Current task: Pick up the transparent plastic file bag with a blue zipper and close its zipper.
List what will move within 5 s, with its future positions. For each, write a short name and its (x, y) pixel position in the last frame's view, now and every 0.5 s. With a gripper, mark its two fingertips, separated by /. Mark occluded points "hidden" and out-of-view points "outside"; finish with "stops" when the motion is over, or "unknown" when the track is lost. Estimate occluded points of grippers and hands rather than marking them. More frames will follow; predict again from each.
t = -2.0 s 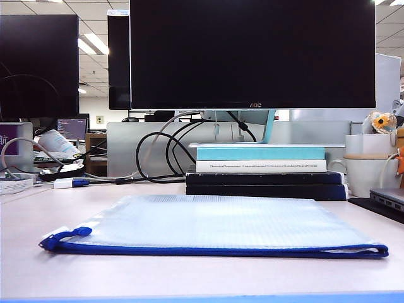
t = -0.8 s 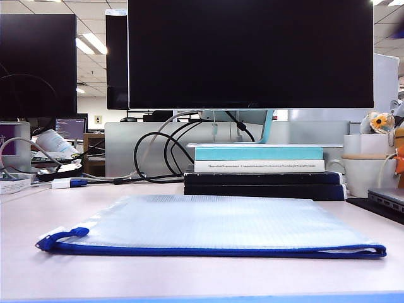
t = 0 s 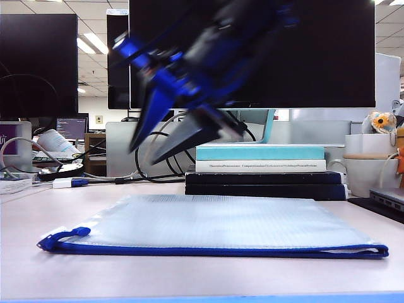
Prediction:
transparent file bag with blue zipper: (216, 227) (216, 227) (216, 227) (224, 225) (232, 224) (237, 199) (236, 157) (221, 152) (222, 147) (225, 133) (202, 125)
robot's left gripper: outside outside outside outside outside/(5, 76) (33, 45)/(21, 70) (121, 2)/(89, 25) (150, 39)/(143, 60) (162, 38)/(161, 39) (165, 15)/(165, 15) (140, 23)/(140, 23)
robot's right gripper: (131, 141)/(152, 155) (78, 161)/(108, 177) (31, 225)/(67, 239) (78, 226)/(80, 226) (94, 173)/(96, 174) (118, 66)/(120, 67) outside outside outside (184, 1)/(186, 2) (237, 68)/(238, 68)

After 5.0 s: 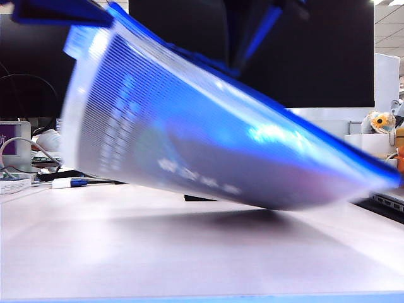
transparent file bag with blue zipper: (202, 125) (129, 114) (112, 117) (109, 205) (107, 241) stops
robot's left gripper: (141, 23)/(141, 24) (76, 15)/(77, 16) (64, 8)/(64, 9) (41, 25)/(65, 14) outside outside outside outside outside outside outside
robot's right gripper: (237, 67)/(238, 68) (296, 124)/(297, 124) (317, 139)/(318, 139) (240, 116)/(276, 129) (266, 60)/(301, 74) outside outside outside outside outside outside

